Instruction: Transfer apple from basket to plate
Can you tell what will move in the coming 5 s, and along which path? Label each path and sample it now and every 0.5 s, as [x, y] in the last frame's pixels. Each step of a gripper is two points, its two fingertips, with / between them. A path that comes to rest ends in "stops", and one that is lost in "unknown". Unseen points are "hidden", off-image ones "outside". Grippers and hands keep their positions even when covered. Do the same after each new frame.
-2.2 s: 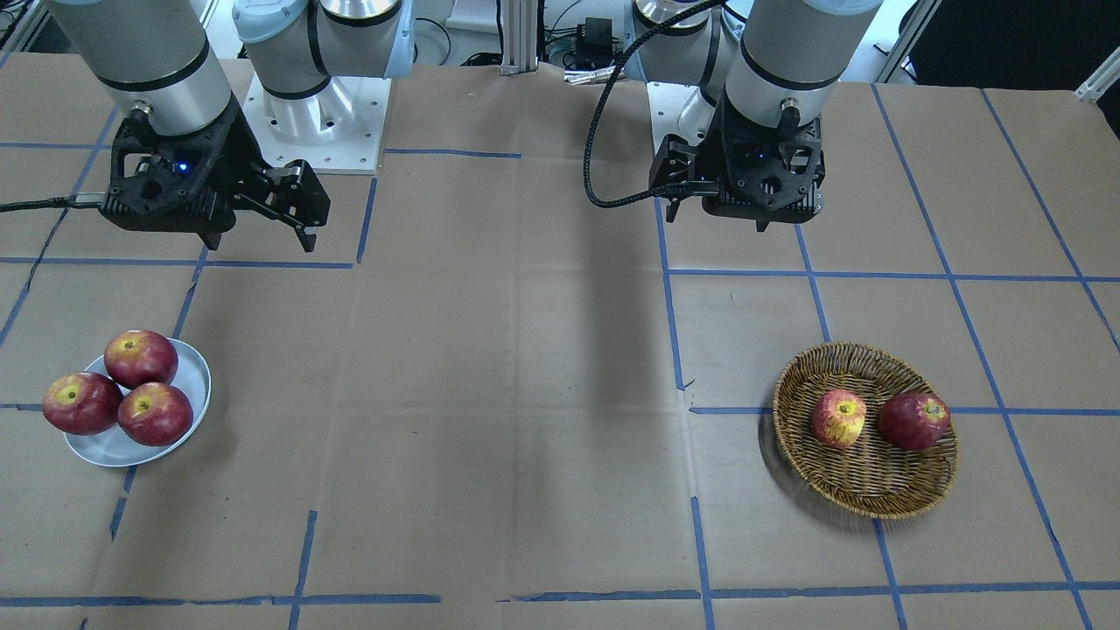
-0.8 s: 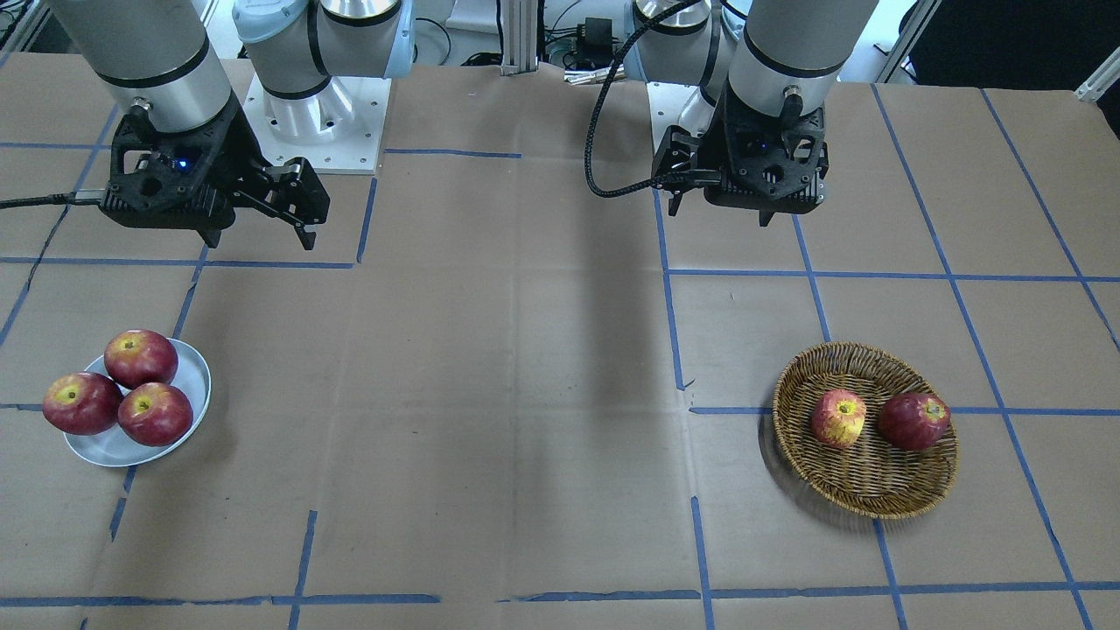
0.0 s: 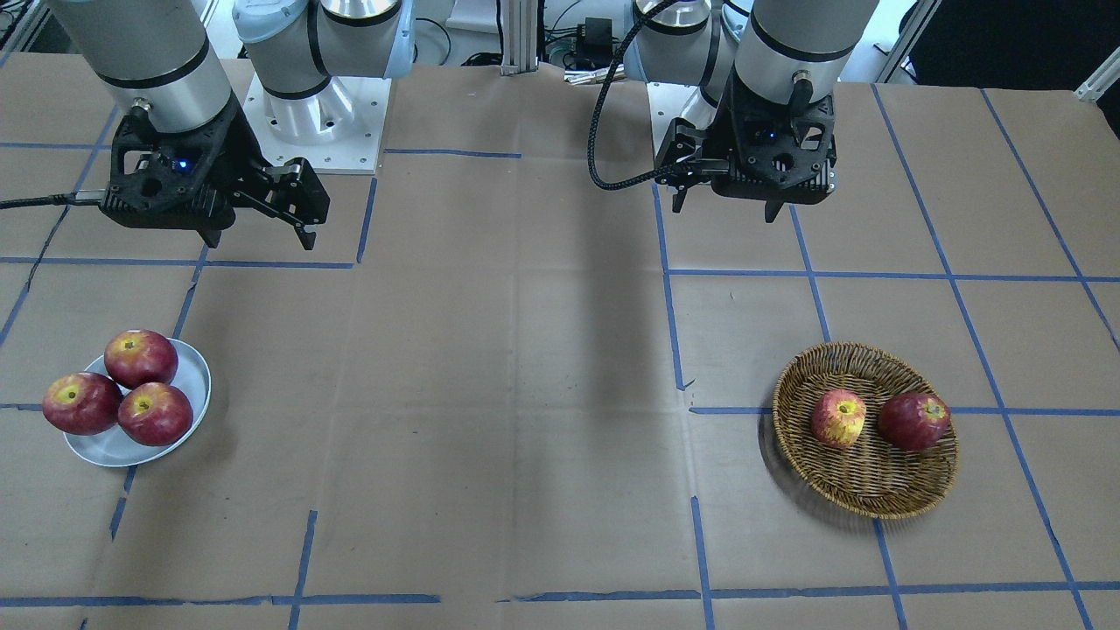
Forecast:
red-yellow apple: [838, 418] [838, 418] [838, 418] [838, 418] [838, 418] [838, 418] [838, 418] [800, 411] [718, 395] [660, 383] hidden
robot's left gripper: [763, 212]/[679, 203] [772, 237]/[689, 225] [829, 324]/[752, 301] [866, 395]/[796, 368] [875, 419]/[810, 391] [863, 428]/[802, 403] [852, 429]/[802, 407] [855, 421]/[820, 409] [768, 397]/[731, 390] [607, 381]/[571, 379] [541, 391]/[506, 389]

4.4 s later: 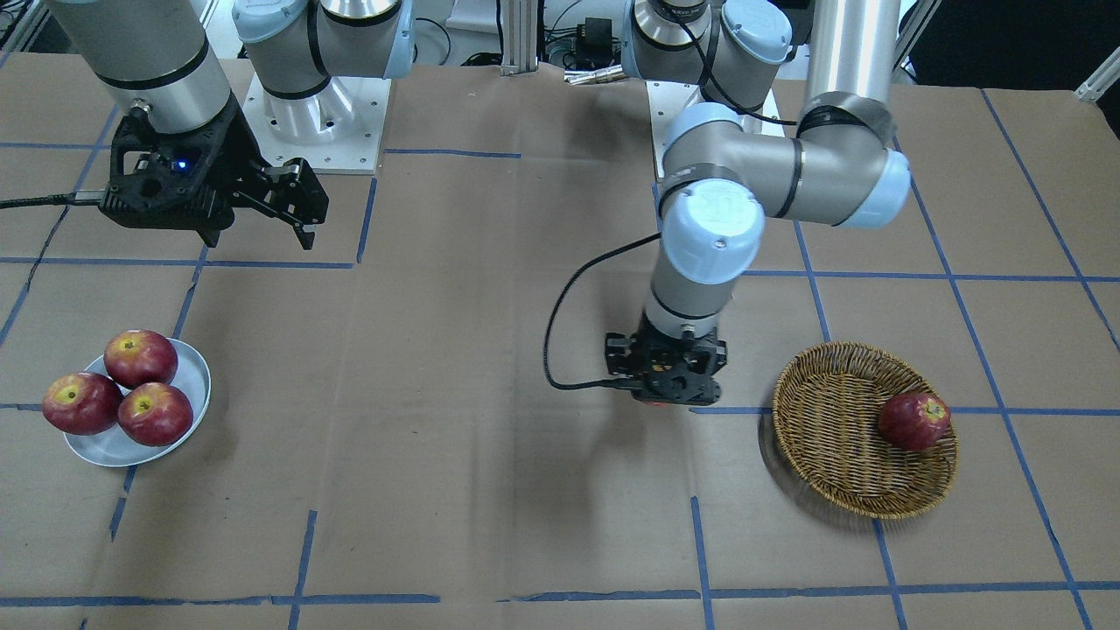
red-yellow apple: [660, 383] hidden hidden hidden hidden [513, 408] stops
robot's left gripper: [649, 382]/[612, 379] [548, 386]/[513, 384] [535, 406]/[500, 404] [531, 412]/[496, 410] [546, 405]/[483, 401] [610, 355]/[537, 347] [738, 264]/[657, 248] [798, 227]/[713, 210] [794, 236]/[711, 219] stops
robot's right gripper: [307, 242]/[221, 240] [307, 242]/[221, 240] [308, 242]/[222, 239] [308, 241]/[222, 239] [308, 241]/[222, 239] [308, 243]/[222, 241] [312, 261]/[224, 259] [391, 297]/[304, 294] [492, 349]/[413, 344] [539, 389]/[468, 384] [546, 408]/[482, 405]

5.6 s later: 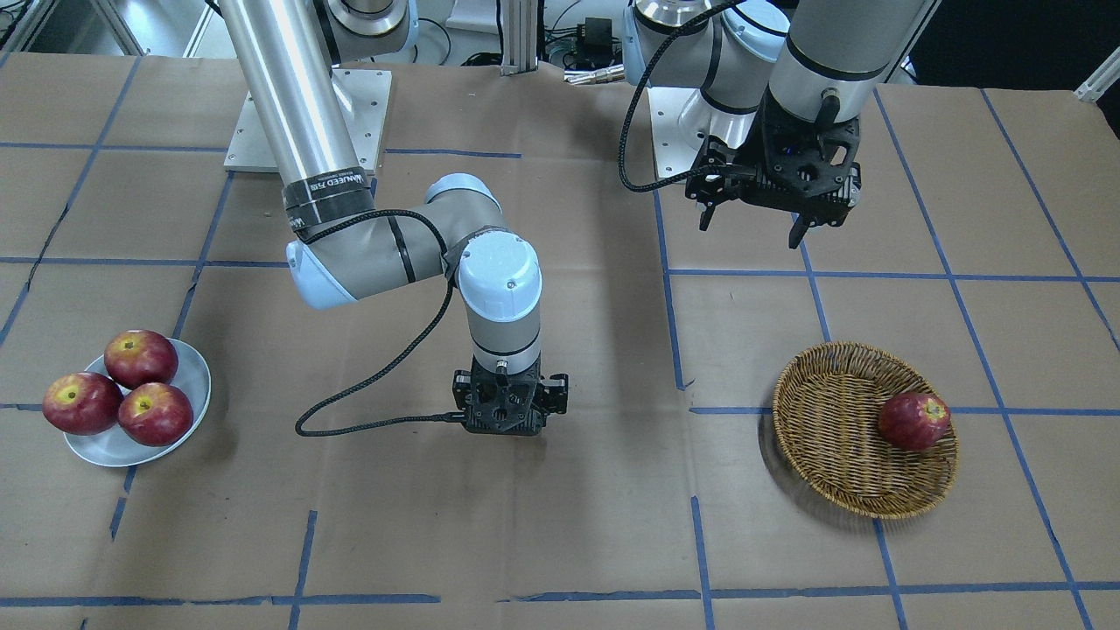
red-yellow apple: hidden hidden [437, 397] [269, 385] [101, 374] [90, 372] [93, 372] [96, 371] stops
robot's right gripper: [542, 415]/[485, 413] [529, 422]/[494, 421] [490, 399]/[452, 397] [303, 386]/[260, 383] [139, 382]/[93, 381] [115, 376]/[74, 377] [132, 385]/[93, 386] [129, 381]/[90, 382] [134, 376]/[67, 376] [118, 357]/[39, 358] [150, 297]/[62, 296]

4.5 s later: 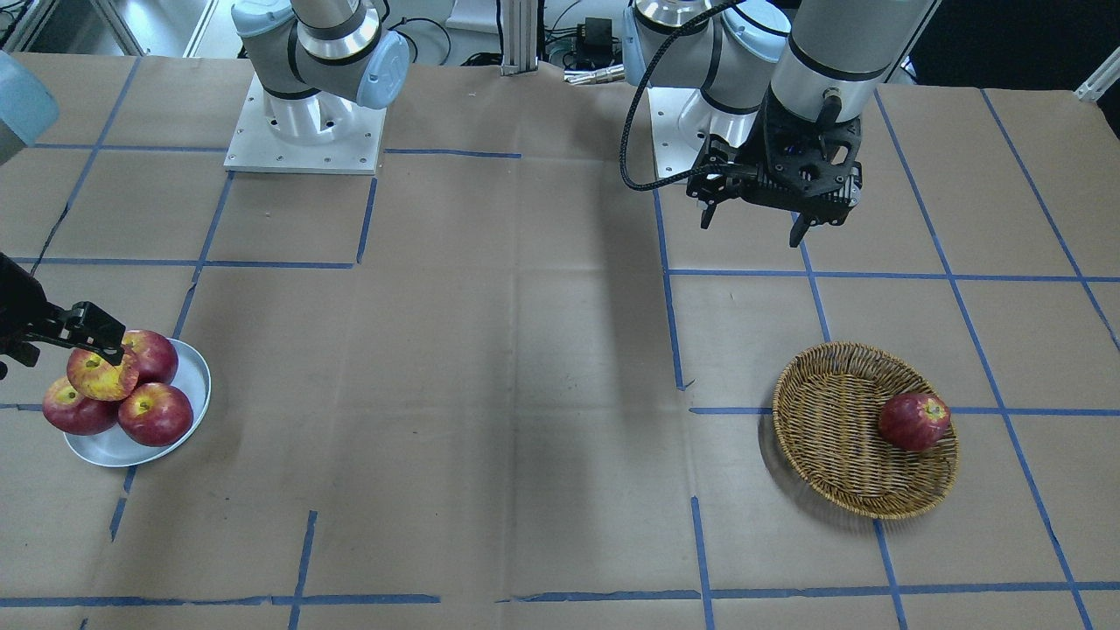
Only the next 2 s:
robot's right gripper: [118, 358]/[40, 359] [147, 299]/[60, 298] [258, 242]/[170, 237] [295, 231]/[206, 226] [295, 230]/[206, 225]

